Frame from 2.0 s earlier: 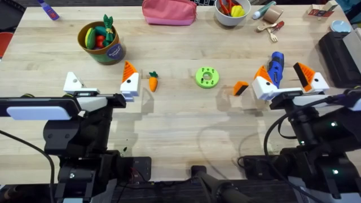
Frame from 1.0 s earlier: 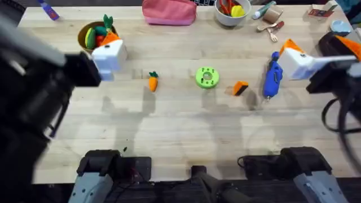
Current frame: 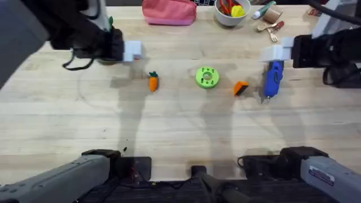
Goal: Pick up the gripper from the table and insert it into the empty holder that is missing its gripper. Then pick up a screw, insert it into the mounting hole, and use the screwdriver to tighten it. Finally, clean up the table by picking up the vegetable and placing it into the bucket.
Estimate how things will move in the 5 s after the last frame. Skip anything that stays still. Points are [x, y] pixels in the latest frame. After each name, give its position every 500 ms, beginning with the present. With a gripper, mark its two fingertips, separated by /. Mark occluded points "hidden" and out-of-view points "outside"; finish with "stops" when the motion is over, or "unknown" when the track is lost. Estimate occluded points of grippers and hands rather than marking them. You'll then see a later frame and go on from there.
orange toy carrot: [153, 82] [153, 82] [153, 82] [144, 82] [133, 83] [134, 82] [137, 81] stops
left gripper: [90, 56]/[136, 59] [111, 67]/[150, 72] [132, 78]/[165, 85] [145, 78]/[157, 85] [148, 78]/[155, 85] [145, 65]/[154, 73] [135, 43]/[147, 52] [127, 39]/[147, 48] [104, 41]/[157, 49] [100, 43]/[152, 53] [98, 39]/[151, 48]

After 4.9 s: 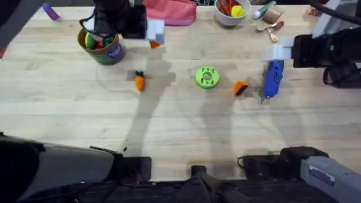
left gripper: [98, 39]/[151, 48] outside [63, 21]/[137, 16] [120, 56]/[173, 78] [142, 75]/[183, 107] [148, 78]/[187, 116] stops
right gripper: [269, 60]/[314, 63] [269, 60]/[314, 63] [269, 60]/[314, 63] [269, 60]/[314, 63] [269, 60]/[314, 63] [269, 60]/[314, 63] [269, 60]/[314, 63] [269, 60]/[314, 63] [269, 60]/[314, 63] [269, 60]/[314, 63] [259, 74]/[298, 79]

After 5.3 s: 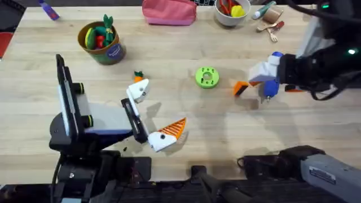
orange gripper fingertip with black pad: [241, 89] [241, 89] [241, 89] [241, 89] [241, 89] [241, 89] [235, 69] [225, 37] [203, 44] [190, 51] [184, 58]
right gripper: [252, 85]/[285, 91] [239, 85]/[271, 91] [230, 86]/[259, 93] [231, 89]/[258, 94] [235, 89]/[252, 92] [240, 89]/[245, 90] [234, 71]/[239, 74] [225, 41]/[228, 47] [206, 48]/[210, 54] [196, 53]/[199, 59] [191, 58]/[193, 63]

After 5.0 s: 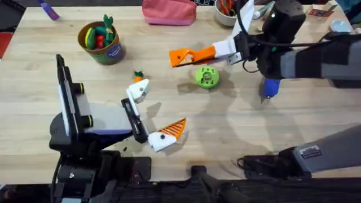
orange gripper fingertip with black pad: [184, 58] [175, 71] [171, 88] [164, 96] [160, 93] [160, 93] [160, 93] [159, 92] [156, 92] [153, 91] [150, 91]
right gripper: [191, 58]/[193, 63] [182, 70]/[186, 76] [178, 86]/[182, 92] [172, 93]/[176, 98] [168, 89]/[172, 95] [167, 88]/[172, 95] [167, 88]/[171, 94] [166, 87]/[170, 93] [163, 87]/[167, 94] [160, 88]/[164, 94] [156, 87]/[160, 93]

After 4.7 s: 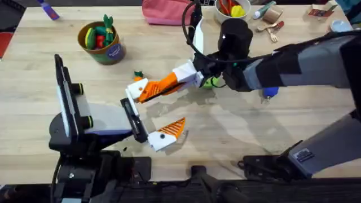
left gripper: [148, 79]/[185, 117] [148, 79]/[185, 117] [147, 78]/[185, 117] [164, 86]/[185, 117] [169, 87]/[186, 117] stops
right gripper: [157, 88]/[161, 94] [155, 87]/[159, 93] [153, 86]/[158, 92] [150, 83]/[160, 92] [153, 76]/[166, 89] [182, 62]/[197, 77] [200, 68]/[228, 67] [199, 72]/[223, 78] [196, 72]/[215, 78] [195, 77]/[210, 83] [198, 78]/[209, 82]

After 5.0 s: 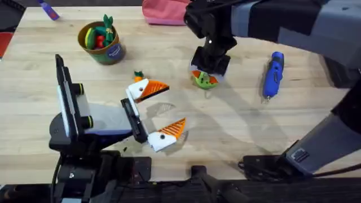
small black screw: [202, 80] [202, 80] [202, 80] [203, 76] [197, 58] hidden hidden hidden hidden hidden hidden
right gripper: [198, 78]/[209, 82] [200, 80]/[206, 83] [201, 80]/[204, 81] [202, 75]/[205, 77] [195, 58]/[199, 58] [180, 51]/[184, 52] [167, 57]/[171, 59] [156, 72]/[159, 73] [144, 86]/[147, 88] [141, 88]/[144, 89] [140, 89]/[143, 90]

